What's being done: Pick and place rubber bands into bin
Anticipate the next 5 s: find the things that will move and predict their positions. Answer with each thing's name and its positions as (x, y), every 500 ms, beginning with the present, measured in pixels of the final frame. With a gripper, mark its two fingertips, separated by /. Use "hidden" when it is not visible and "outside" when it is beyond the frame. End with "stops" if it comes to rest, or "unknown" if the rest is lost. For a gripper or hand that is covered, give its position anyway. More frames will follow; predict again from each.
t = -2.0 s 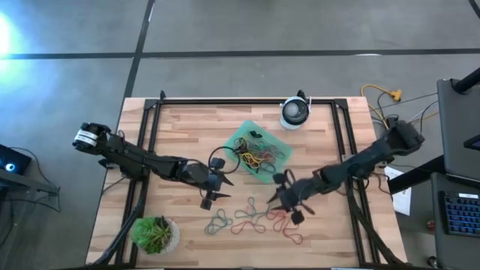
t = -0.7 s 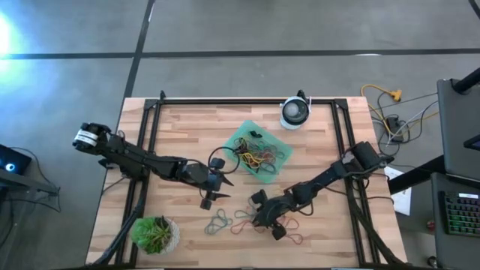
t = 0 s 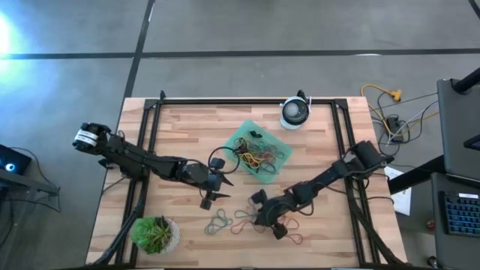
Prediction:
gray rubber band: (257, 214) (257, 203) (258, 179) (262, 153) (264, 154) stops
robot's left gripper: (233, 186)/(231, 195) (233, 186)/(231, 195) (233, 186)/(231, 195) (233, 186)/(231, 195) (226, 188)/(223, 197) (222, 203)/(219, 211) (222, 213)/(217, 220) (221, 215)/(218, 220) stops
robot's right gripper: (255, 221)/(255, 221) (257, 211)/(257, 211) (259, 176)/(259, 176) (263, 147)/(263, 147) (262, 156)/(263, 150) (265, 187)/(264, 181) (269, 194)/(267, 189) stops

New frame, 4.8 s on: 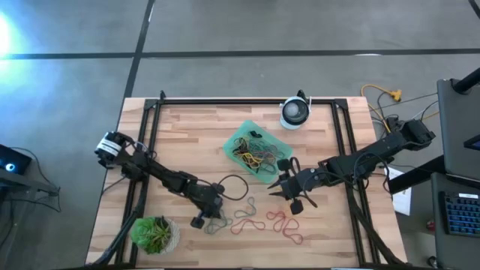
robot's left gripper: (220, 218)/(220, 218) (222, 217)/(222, 217) (220, 217)/(220, 217) (222, 215)/(222, 215) (225, 209)/(225, 209) stops

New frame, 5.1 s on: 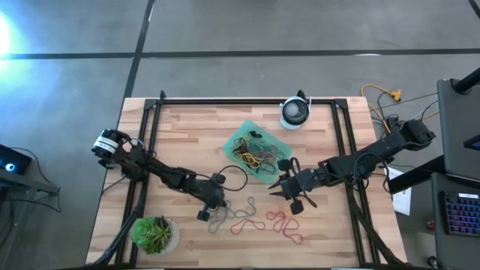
teal rubber band: (219, 212) (227, 205) (241, 170) (253, 146) stops
robot's left gripper: (226, 205)/(226, 206) (235, 200)/(235, 200) (247, 167)/(247, 167) (249, 132)/(249, 132) (250, 136)/(250, 137) (250, 137)/(250, 141) (249, 141)/(250, 145) (235, 185)/(234, 190) (229, 202)/(228, 206) stops
robot's right gripper: (270, 193)/(269, 189) (270, 193)/(269, 189) (271, 193)/(270, 190) (272, 193)/(271, 190) (272, 193)/(272, 190) (273, 193)/(272, 190) (274, 193)/(274, 190) (281, 203)/(280, 200) (280, 212)/(279, 209) stops

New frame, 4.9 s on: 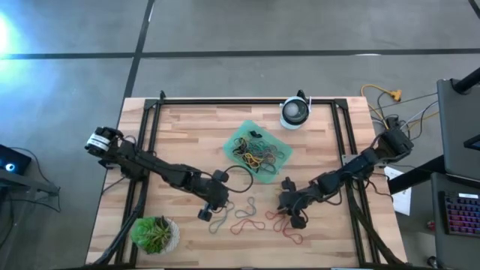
red rubber band: (277, 221) (277, 221) (277, 221) (277, 220) (276, 220) (275, 218) (275, 211) (273, 190) (270, 167) (271, 154) (270, 152)
robot's right gripper: (279, 213)/(278, 210) (280, 215)/(279, 212) (279, 215)/(278, 212) (278, 214)/(278, 213) (278, 213)/(278, 213) (274, 214)/(274, 214) (275, 210)/(275, 210) (276, 193)/(276, 193) (272, 165)/(272, 165) (274, 148)/(274, 148) (271, 146)/(271, 146)

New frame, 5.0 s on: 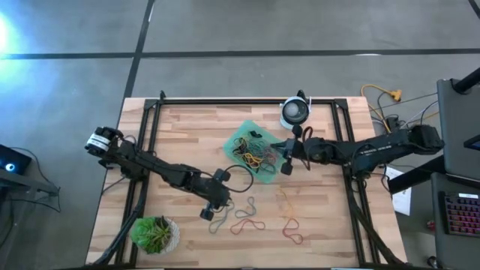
robot's right gripper: (271, 146)/(271, 146) (266, 143)/(266, 143) (264, 147)/(264, 146) (264, 153)/(265, 147) (274, 190)/(272, 184) (280, 214)/(278, 209) (279, 218)/(277, 213) (290, 228)/(289, 224) (293, 225)/(292, 221) (291, 222)/(290, 218) (288, 216)/(288, 212)

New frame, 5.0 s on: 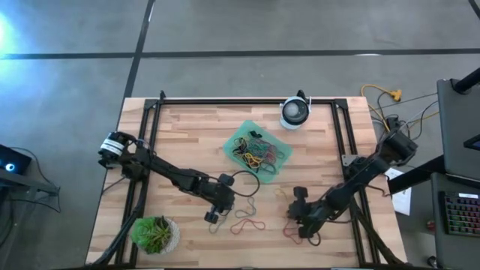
yellow rubber band: (285, 204) (285, 204) (284, 204) (283, 203) (283, 203) (281, 208) (281, 213) (275, 192) (269, 172) (264, 155) (265, 154)
robot's right gripper: (288, 216)/(288, 212) (287, 217)/(287, 213) (285, 216)/(285, 211) (285, 218)/(285, 214) (284, 217)/(284, 217) (278, 219)/(278, 219) (276, 212)/(276, 212) (273, 198)/(273, 198) (270, 168)/(270, 168) (272, 152)/(272, 152) (270, 155)/(270, 155)

